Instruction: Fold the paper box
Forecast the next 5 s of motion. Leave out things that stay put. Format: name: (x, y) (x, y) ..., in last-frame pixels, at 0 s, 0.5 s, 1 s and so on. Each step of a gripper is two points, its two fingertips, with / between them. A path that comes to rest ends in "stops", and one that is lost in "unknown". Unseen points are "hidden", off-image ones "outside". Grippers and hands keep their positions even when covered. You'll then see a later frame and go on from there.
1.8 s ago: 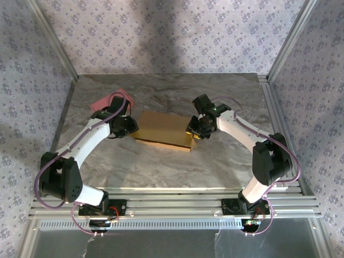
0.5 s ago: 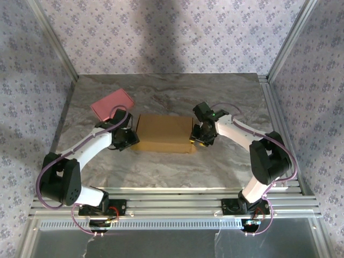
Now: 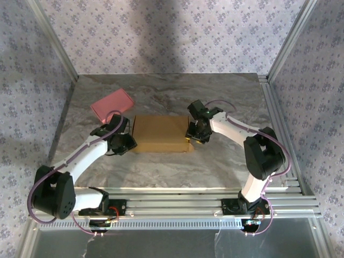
robot's left gripper: (129, 149)/(134, 146) (126, 150)/(134, 145) (122, 141)/(131, 135) (124, 146)/(132, 141) (121, 146)/(129, 142) (125, 144)/(134, 141) (129, 143)/(137, 140) (130, 144)/(137, 140) stops
robot's right gripper: (189, 138)/(197, 141) (187, 136)/(197, 139) (187, 134)/(198, 138) (188, 136)/(198, 140) (191, 135)/(202, 139) (186, 142)/(198, 145) (183, 146)/(193, 149) (183, 146)/(191, 148) (184, 144)/(190, 146) stops

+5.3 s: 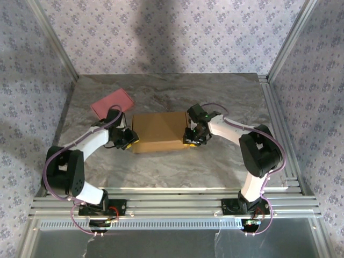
robot's left gripper: (132, 145)/(137, 141) (131, 144)/(137, 140) (131, 143)/(137, 139) (131, 141)/(138, 136) (126, 133)/(134, 126) (128, 130)/(134, 126) stops
robot's right gripper: (185, 144)/(189, 145) (186, 141)/(189, 141) (186, 140)/(189, 140) (186, 140)/(189, 139) (186, 139)/(189, 139) (186, 137)/(189, 137) (186, 134)/(189, 134) (188, 133)/(195, 133) (189, 135)/(194, 136) (185, 128)/(190, 130) (185, 129)/(189, 130)

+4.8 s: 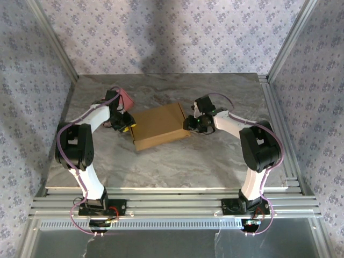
robot's right gripper: (184, 128)/(189, 129) (187, 130)/(189, 130) (187, 132)/(189, 132) (188, 136)/(192, 137) (189, 138)/(191, 139) (189, 135)/(190, 135) (188, 130)/(190, 130) (188, 128)/(189, 128) (188, 130)/(191, 130) (193, 131)/(197, 132) (191, 126)/(194, 127)

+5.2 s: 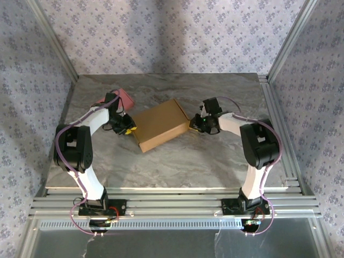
brown cardboard box: (161, 126) (161, 125) (161, 126) (161, 126) (161, 126) (161, 126) (161, 126) (161, 127) (161, 127) (165, 123) (170, 121)
robot's left gripper: (132, 132)/(135, 130) (132, 132)/(135, 130) (129, 135)/(136, 131) (128, 138)/(135, 132) (131, 140)/(139, 135) (130, 138)/(138, 133) (127, 137)/(133, 132) (131, 139)/(135, 135) (132, 139)/(136, 137) (135, 138)/(135, 138) (141, 137)/(141, 137)
robot's right gripper: (190, 126)/(192, 127) (190, 126)/(193, 127) (195, 120)/(199, 122) (192, 113)/(199, 116) (194, 120)/(200, 123) (192, 117)/(199, 120) (193, 107)/(200, 108) (191, 109)/(198, 112) (191, 110)/(198, 112) (192, 108)/(200, 111) (209, 100)/(219, 110)

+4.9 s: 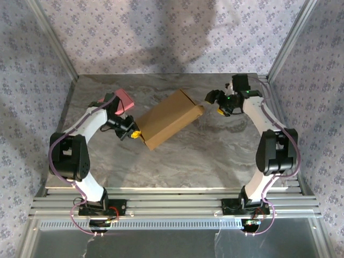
brown cardboard box: (169, 120) (173, 127) (175, 131) (176, 133) (178, 134) (180, 135) (182, 135) (182, 135) (182, 135) (180, 135) (174, 138)
robot's left gripper: (140, 135)/(140, 135) (144, 143)/(144, 143) (144, 144)/(144, 144) (142, 142)/(145, 138) (141, 119)/(151, 118) (160, 129)/(166, 142) (167, 130)/(171, 147) (169, 132)/(172, 148) (168, 132)/(170, 144) (167, 134)/(169, 144) (159, 135)/(161, 145)
robot's right gripper: (206, 101)/(216, 110) (201, 103)/(210, 119) (192, 112)/(200, 126) (195, 116)/(199, 125) (200, 121)/(204, 131) (204, 124)/(207, 134) (205, 124)/(208, 134) (204, 124)/(207, 134) (204, 125)/(207, 134) (205, 122)/(210, 136) (218, 112)/(226, 120)

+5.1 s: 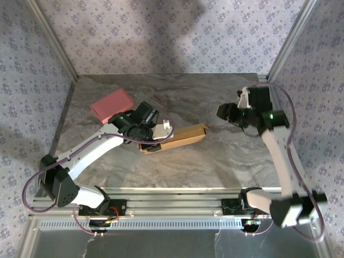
brown cardboard box: (172, 139) (170, 141) (168, 142) (166, 143) (166, 142) (166, 141) (166, 142) stops
robot's right gripper: (218, 113)/(226, 117) (205, 132)/(209, 128) (200, 134)/(203, 130) (199, 133)/(200, 131) (199, 129)/(199, 129) (197, 124)/(198, 124) (197, 122)/(197, 122) (198, 128)/(198, 128) (199, 131)/(199, 131) (199, 134)/(200, 133) (200, 134)/(200, 134)

